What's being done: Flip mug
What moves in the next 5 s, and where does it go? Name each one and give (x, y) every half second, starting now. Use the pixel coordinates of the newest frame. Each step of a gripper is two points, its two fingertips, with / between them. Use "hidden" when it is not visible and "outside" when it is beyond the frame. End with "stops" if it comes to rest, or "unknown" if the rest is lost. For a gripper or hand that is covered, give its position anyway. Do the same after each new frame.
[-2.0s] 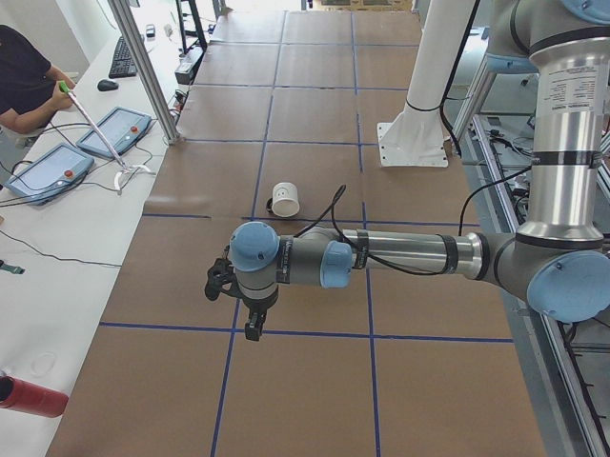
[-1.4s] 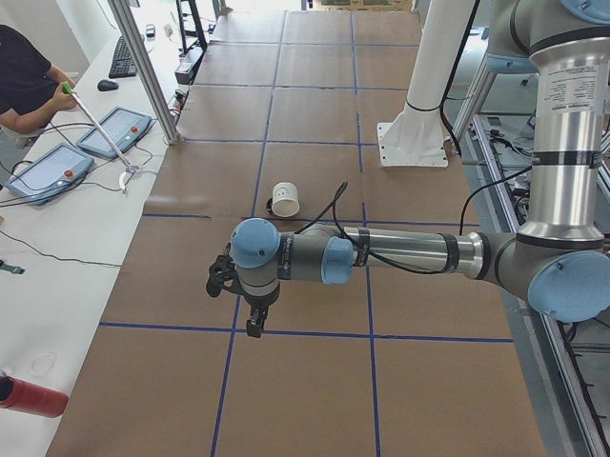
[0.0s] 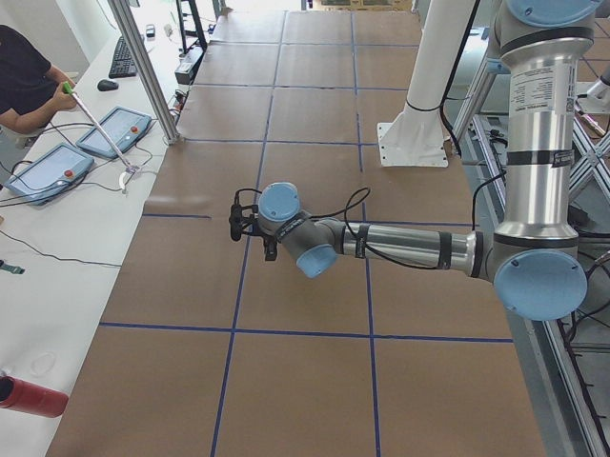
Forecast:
white mug with black handle: hidden hidden (284, 199) (284, 199) (284, 199) (284, 199) (284, 199) (283, 199) (280, 198) (271, 198) (258, 198)
robot's left gripper: (268, 253)/(268, 223) (270, 229)/(265, 201) (269, 210)/(263, 184) (281, 212)/(276, 188) (293, 205)/(289, 183) (294, 205)/(291, 182) (285, 206)/(282, 184) (282, 203)/(279, 183) (278, 195)/(277, 187) (269, 180)/(269, 179) (255, 190)/(255, 188)

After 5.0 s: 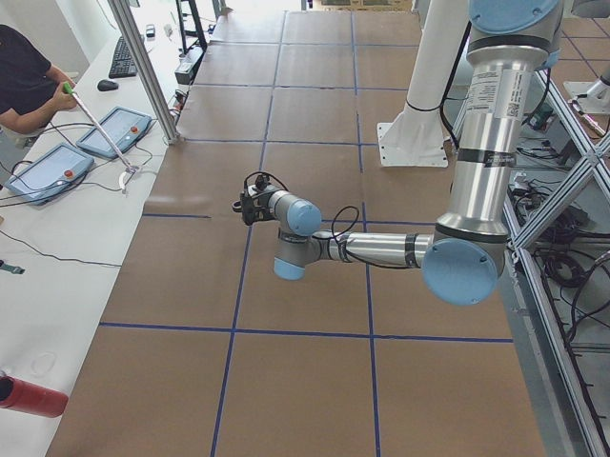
white mug with black handle: (258, 198) (252, 238) (250, 219) (251, 191) (267, 166) (284, 141) (290, 136) stops
robot's left gripper: (255, 190)/(255, 188) (248, 224)/(248, 222) (252, 225)/(252, 223) (247, 176)/(246, 175) (271, 147)/(271, 146) (284, 133)/(284, 132) (290, 129)/(290, 128) (293, 132)/(293, 131) (293, 133)/(293, 131) (290, 133)/(287, 120) (278, 126)/(276, 112)

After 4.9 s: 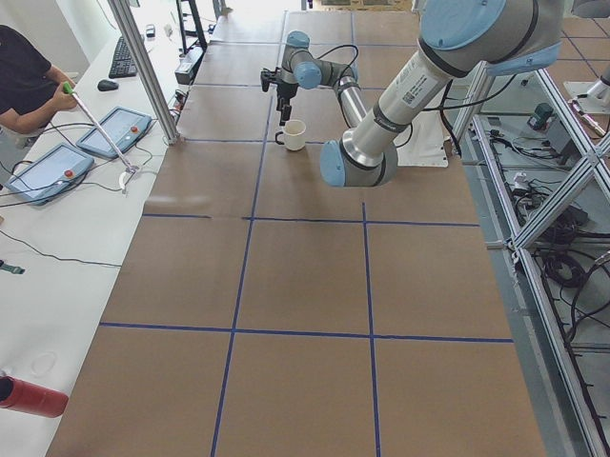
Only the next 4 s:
robot's left gripper: (281, 127)/(279, 113) (267, 132)/(267, 116) (244, 165)/(251, 148) (232, 232)/(246, 209) (245, 310)/(260, 279) (266, 342)/(277, 306) (260, 340)/(272, 305) (260, 338)/(271, 303) (263, 343)/(273, 307)

